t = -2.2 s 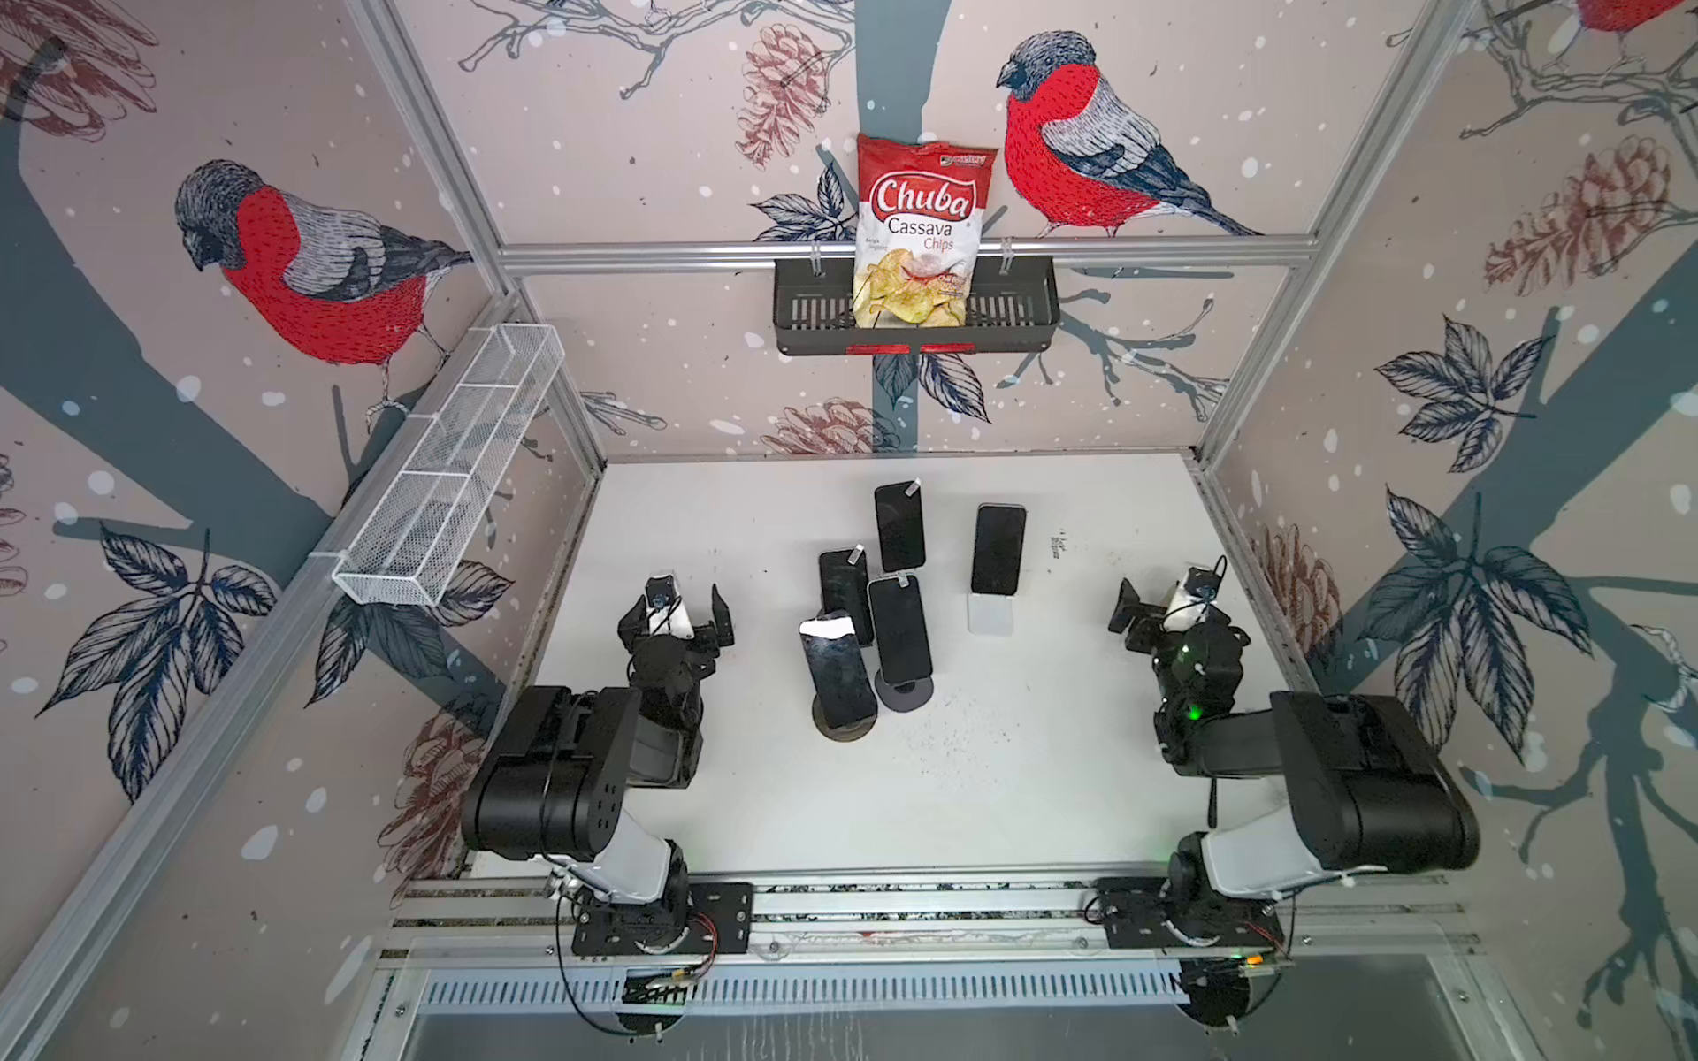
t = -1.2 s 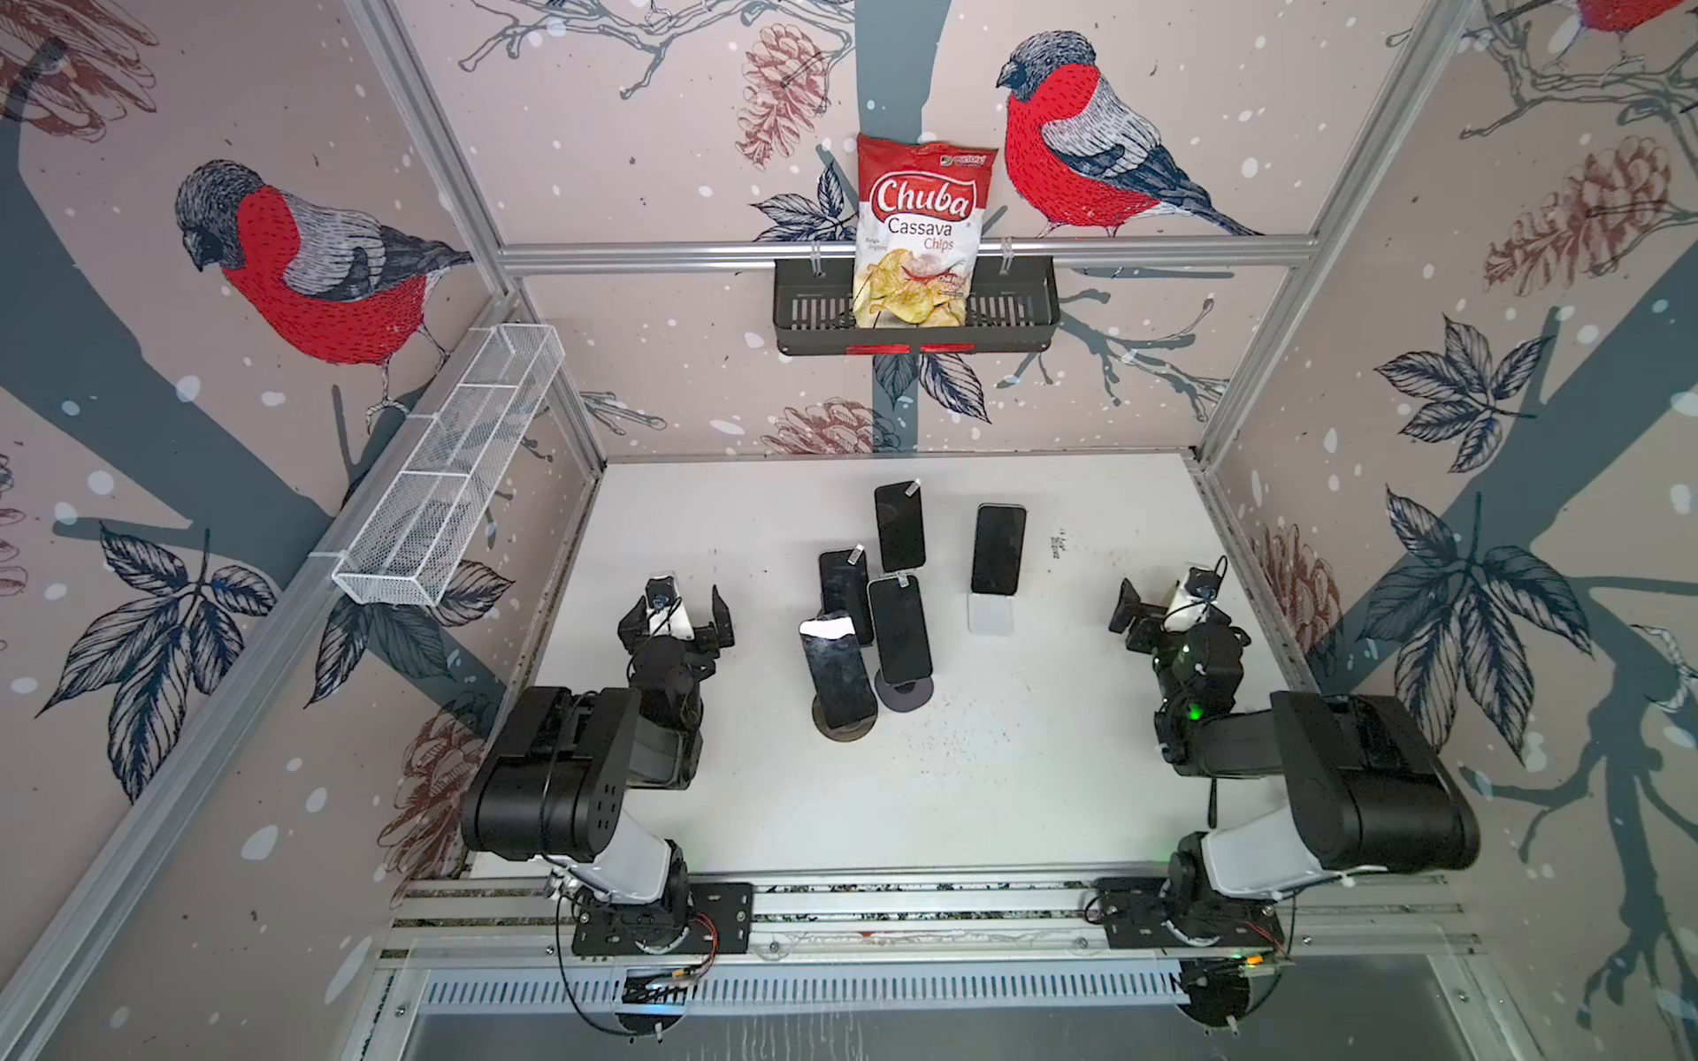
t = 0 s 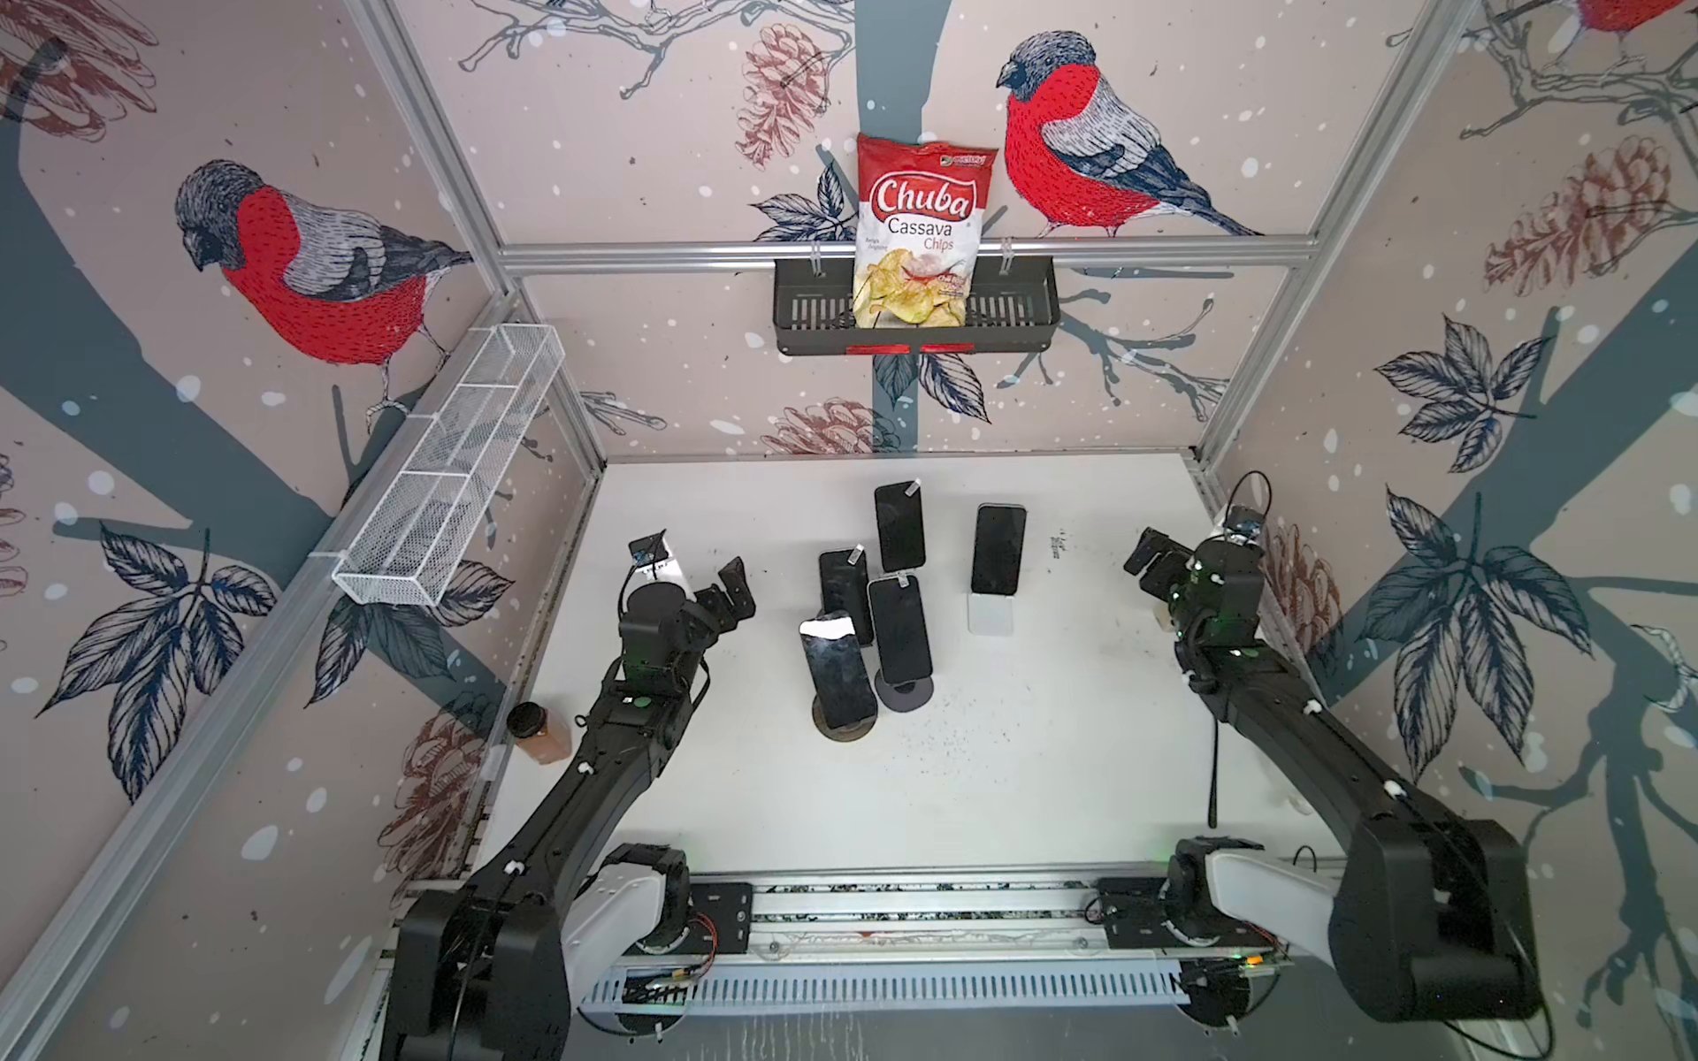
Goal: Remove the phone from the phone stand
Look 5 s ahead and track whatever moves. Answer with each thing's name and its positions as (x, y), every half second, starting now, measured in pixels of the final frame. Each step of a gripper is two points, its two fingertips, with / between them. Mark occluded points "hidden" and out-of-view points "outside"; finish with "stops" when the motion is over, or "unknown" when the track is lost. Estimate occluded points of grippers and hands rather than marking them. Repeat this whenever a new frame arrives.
robot's left gripper: (675, 580)/(737, 561) (715, 592)/(769, 577) (748, 602)/(792, 592) (766, 602)/(805, 595) (767, 602)/(807, 597) (771, 606)/(810, 601) stops
robot's right gripper: (1147, 533)/(1209, 564) (1039, 556)/(1102, 569) (952, 585)/(1014, 586) (897, 611)/(960, 601) (871, 628)/(933, 612) stops

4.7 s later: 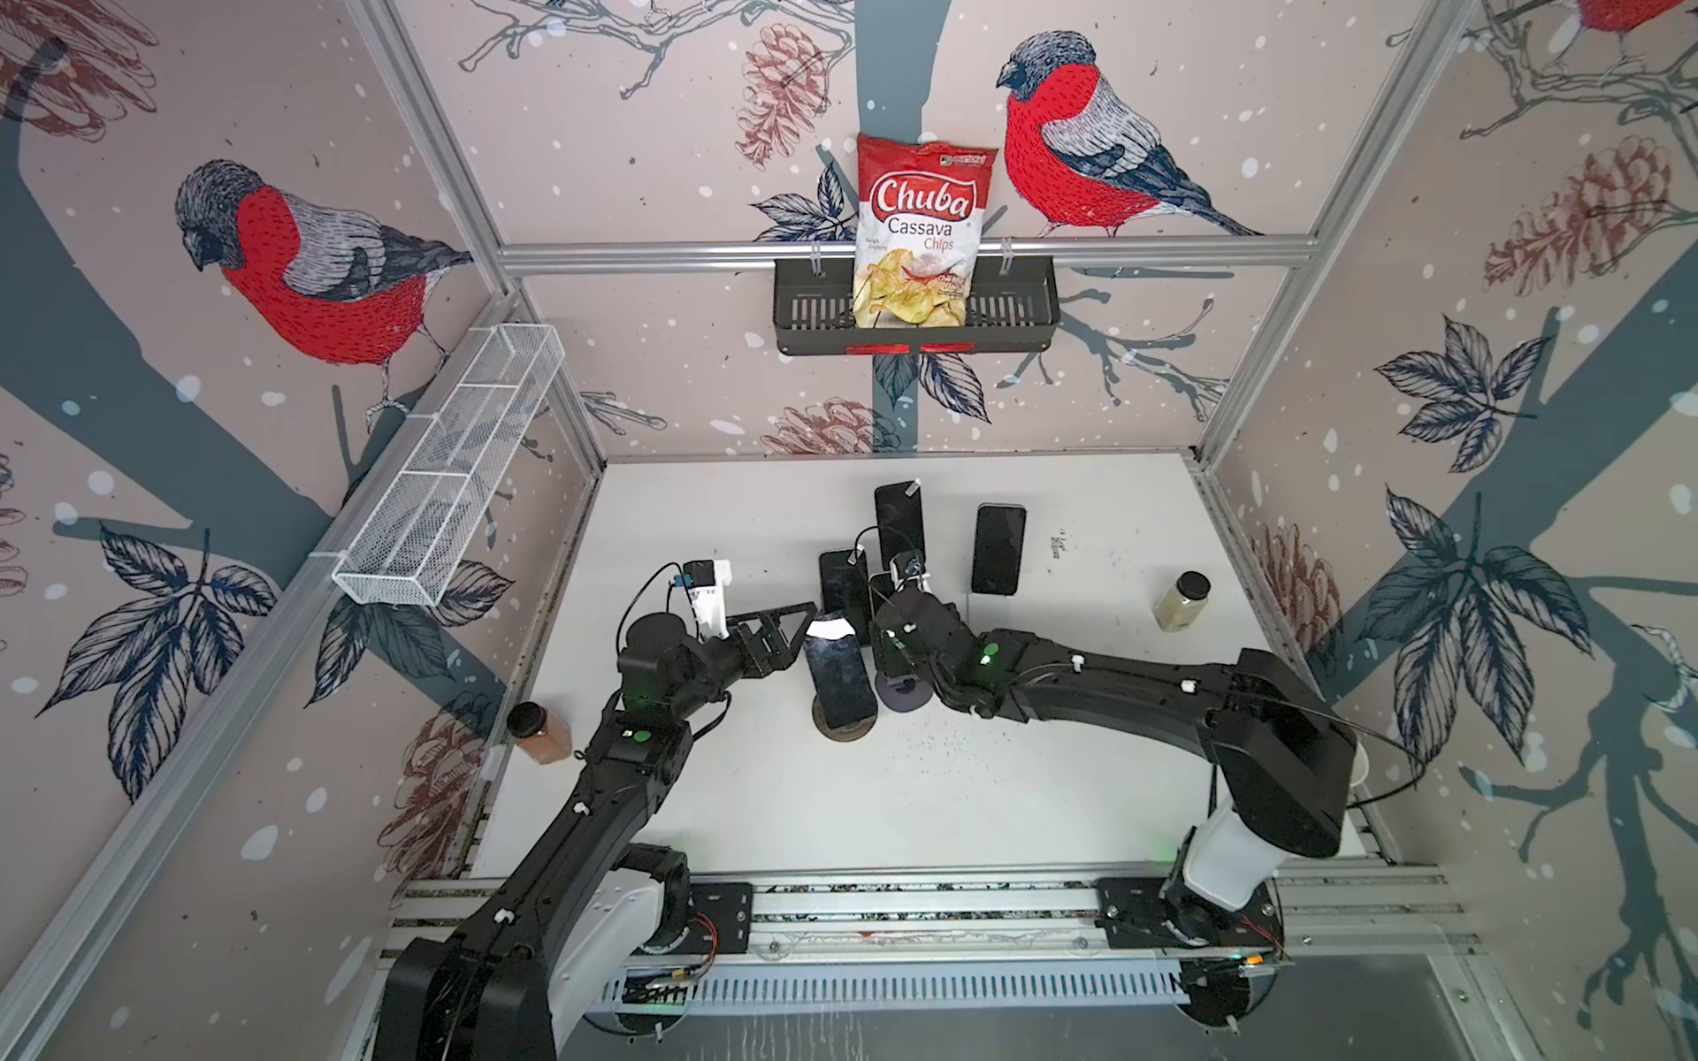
black phone: (899, 626) (899, 620) (906, 613) (929, 605) (966, 605) (985, 630) (990, 658) (987, 674) (982, 686) stops
robot's left gripper: (775, 613)/(814, 608) (775, 613)/(814, 608) (776, 613)/(815, 609) (778, 608)/(816, 606) (782, 608)/(819, 607) (795, 607)/(832, 608) (819, 603)/(857, 607) stops
robot's right gripper: (874, 626)/(922, 614) (874, 620)/(921, 609) (882, 611)/(930, 601) (906, 604)/(954, 598) (944, 602)/(992, 601) (964, 628)/(1012, 627) (964, 655)/(1011, 652) (961, 673)/(1007, 670) (957, 684)/(1003, 680) stops

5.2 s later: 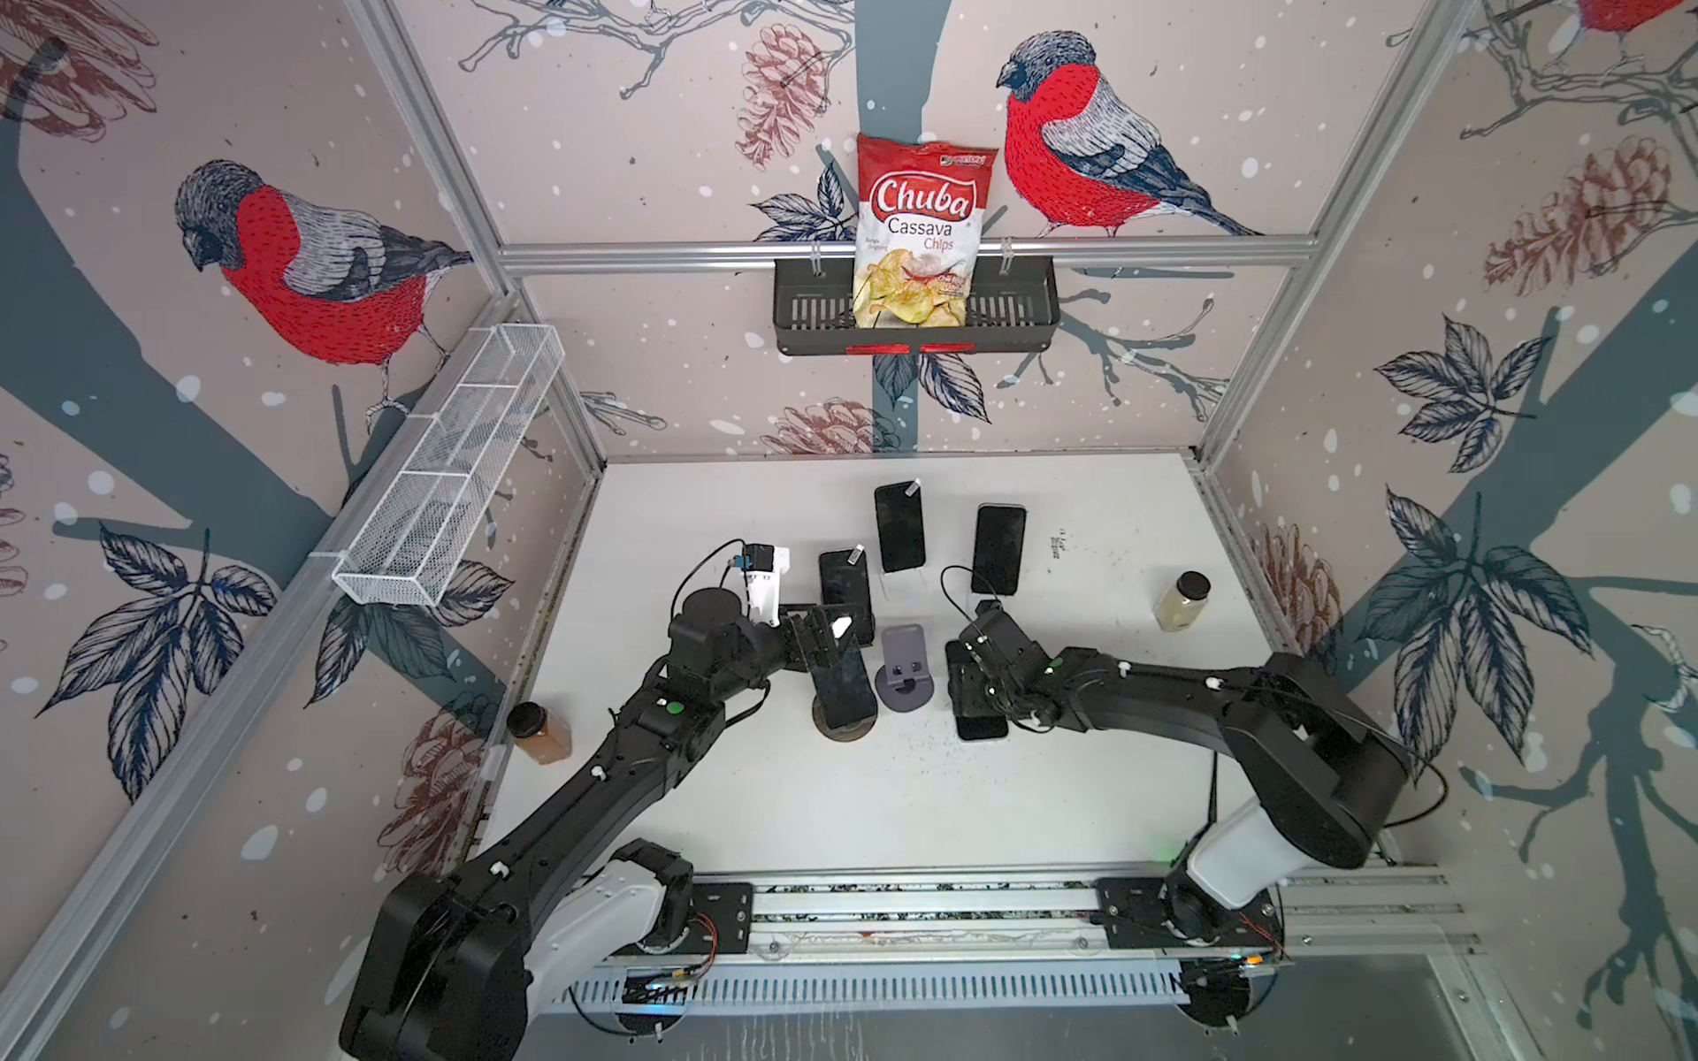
black phone: (974, 690) (973, 683) (1004, 695) (1021, 697) stops
robot's left gripper: (819, 608)/(863, 610) (818, 609)/(862, 611) (818, 609)/(862, 611) (818, 609)/(862, 612) (818, 610)/(863, 612) (821, 604)/(866, 608) (819, 604)/(864, 607) (794, 615)/(845, 610) (783, 641)/(835, 633) stops
robot's right gripper: (951, 689)/(995, 687) (950, 684)/(993, 682) (980, 693)/(1025, 695) (1000, 690)/(1043, 694) (987, 691)/(1048, 694) (997, 698)/(1058, 697) (977, 651)/(1043, 649) (907, 633)/(971, 623) (872, 647)/(935, 633) stops

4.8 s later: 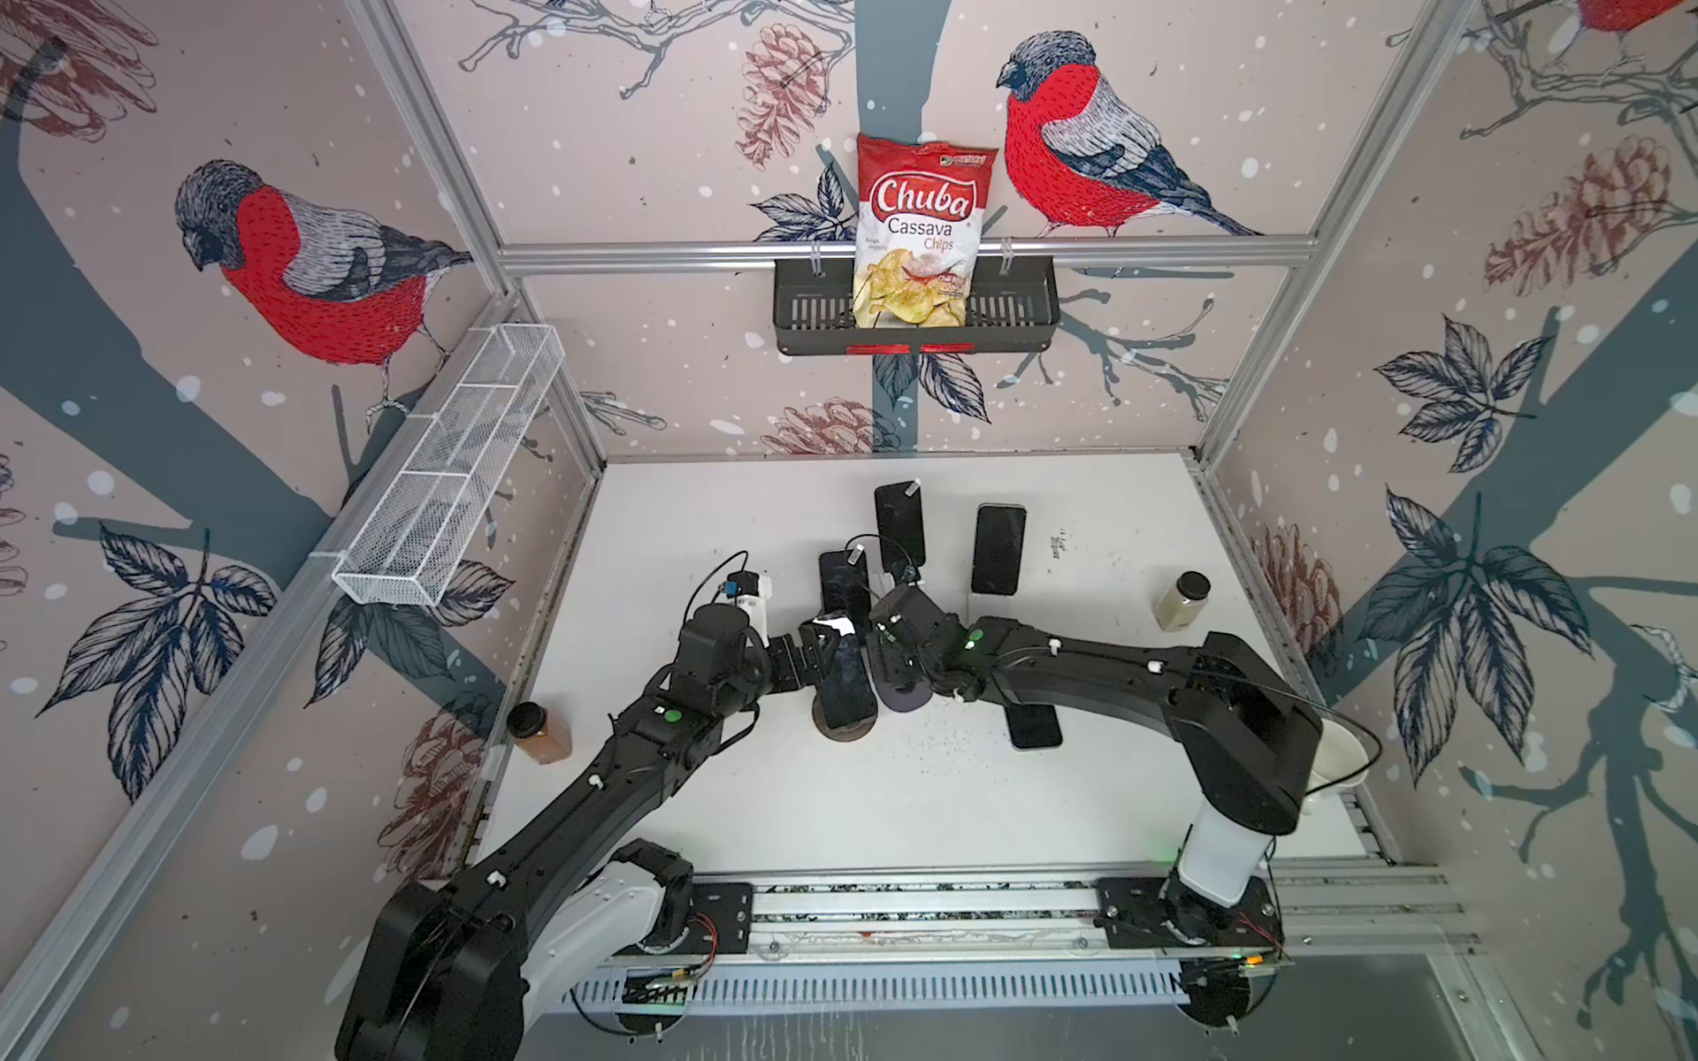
purple phone stand: (905, 668) (905, 666) (907, 658) (968, 637) (1030, 608) (1065, 580) (1062, 551) stops
robot's right gripper: (873, 647)/(928, 634) (881, 643)/(918, 634) (887, 632)/(925, 624) (951, 608)/(991, 606) (1032, 580)/(1073, 585) (1061, 550)/(1100, 558) (1053, 521)/(1089, 527) (1047, 521)/(1083, 526) (1044, 527)/(1085, 532) (1042, 519)/(1095, 527) (1058, 497)/(1116, 508)

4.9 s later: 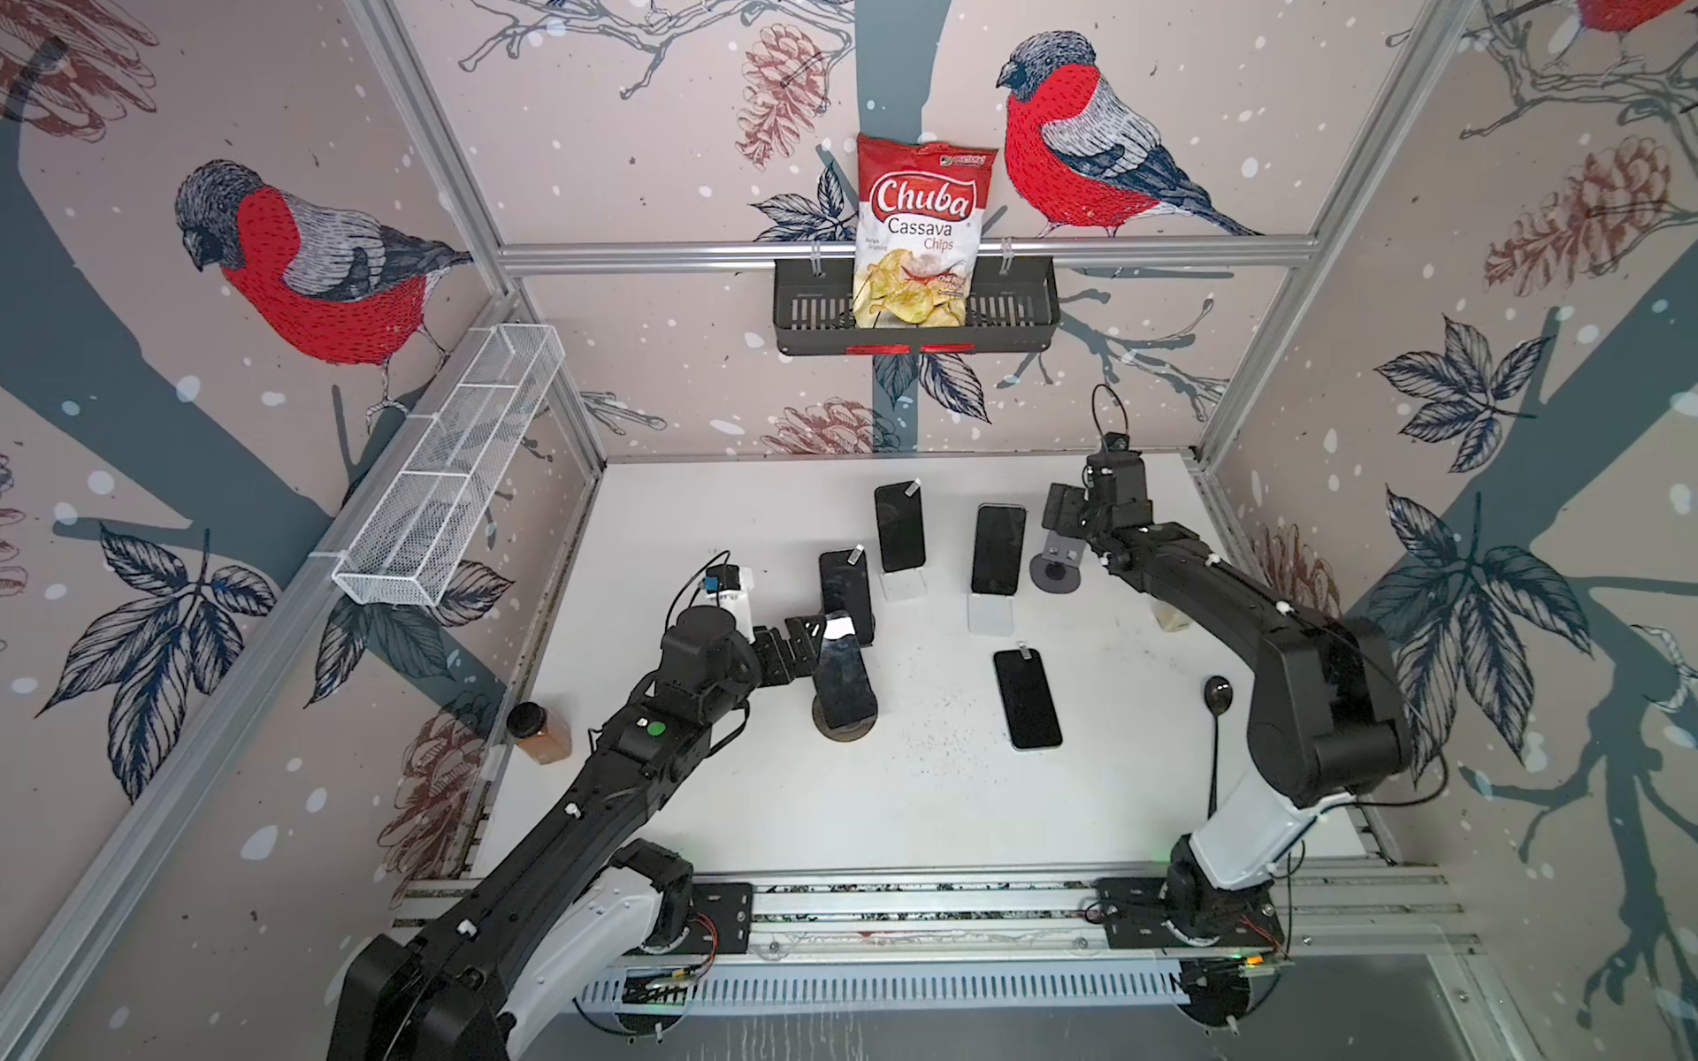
robot's left gripper: (768, 629)/(823, 620) (765, 638)/(826, 625) (791, 665)/(854, 654) (796, 666)/(857, 654) (797, 676)/(853, 663) (783, 667)/(827, 649) (786, 659)/(818, 642) stops
robot's right gripper: (1054, 498)/(1112, 508) (1043, 514)/(1104, 524) (993, 574)/(1053, 574) (936, 632)/(994, 622) (890, 662)/(947, 643) (842, 676)/(896, 651) (809, 692)/(867, 659) stops

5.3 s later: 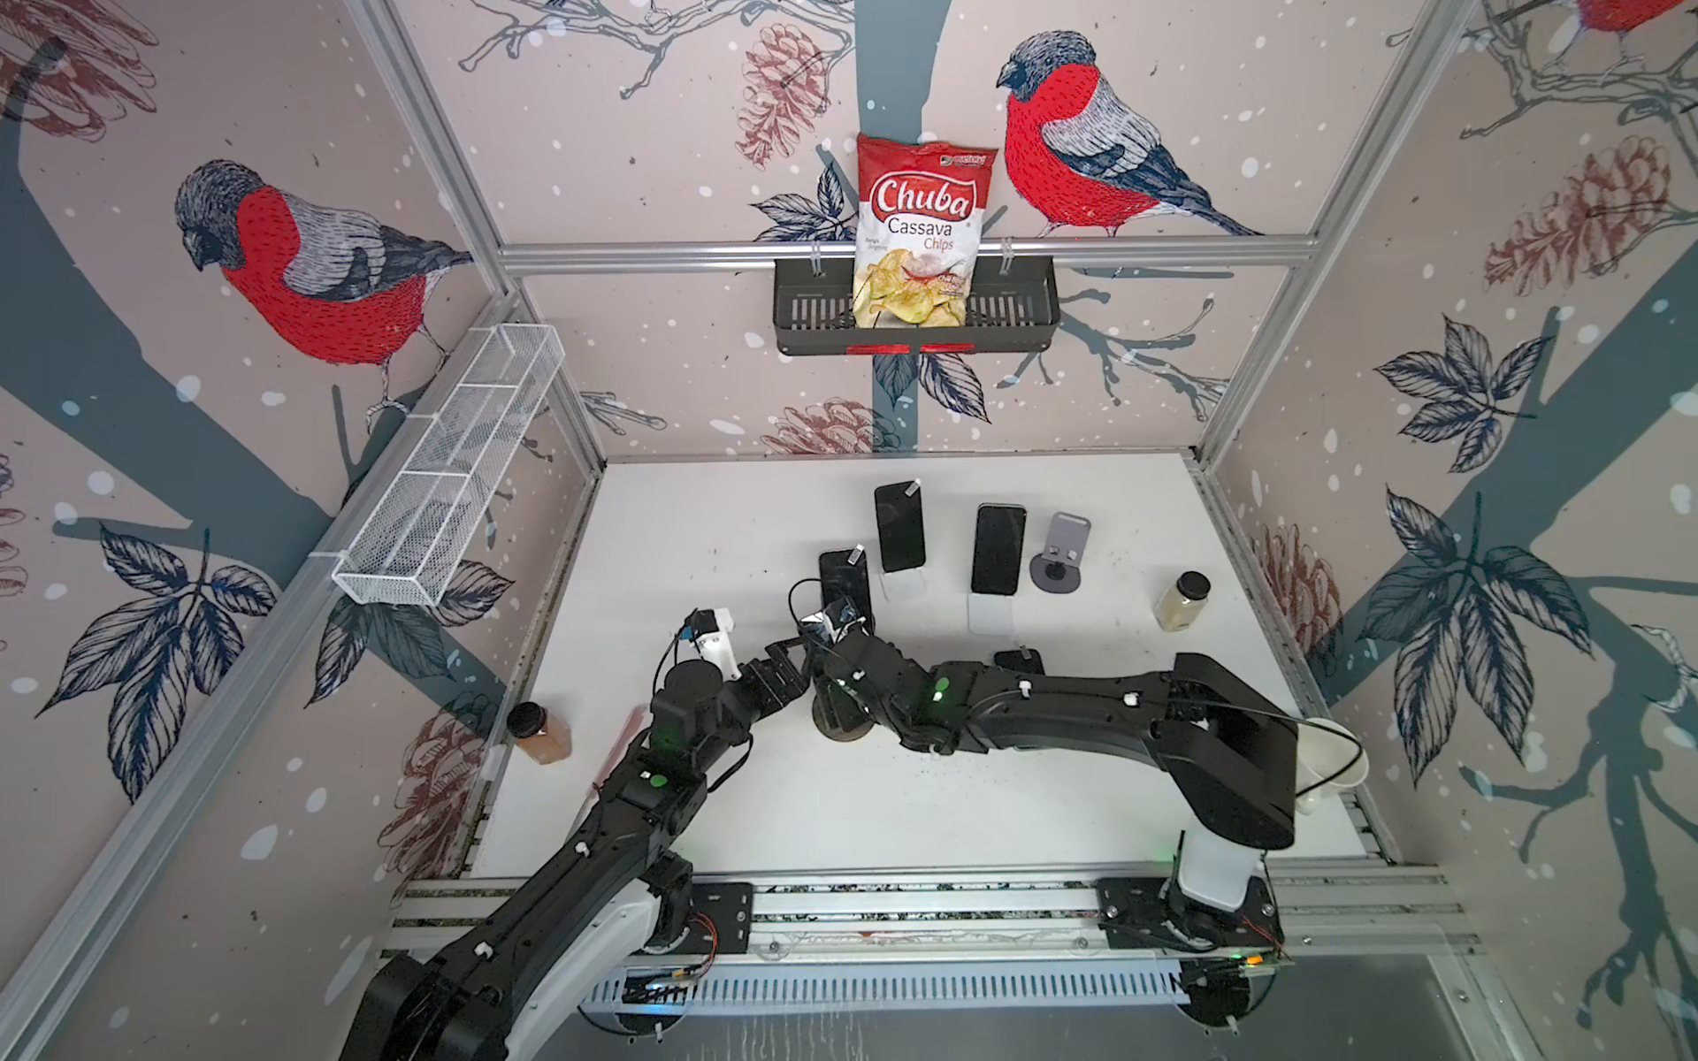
glossy dark phone: (838, 668) (854, 658) (907, 647) (983, 647) (1032, 649) (996, 675) (969, 691) stops
robot's left gripper: (776, 661)/(814, 639) (784, 652)/(823, 633) (795, 655)/(834, 638) (809, 653)/(854, 639) (810, 653)/(855, 640) (810, 652)/(856, 639) (808, 651)/(854, 638) stops
robot's right gripper: (817, 684)/(860, 662) (836, 667)/(880, 648) (887, 655)/(931, 641) (964, 659)/(1009, 653) (1012, 657)/(1057, 656) (973, 687)/(1017, 680) (946, 708)/(989, 701) stops

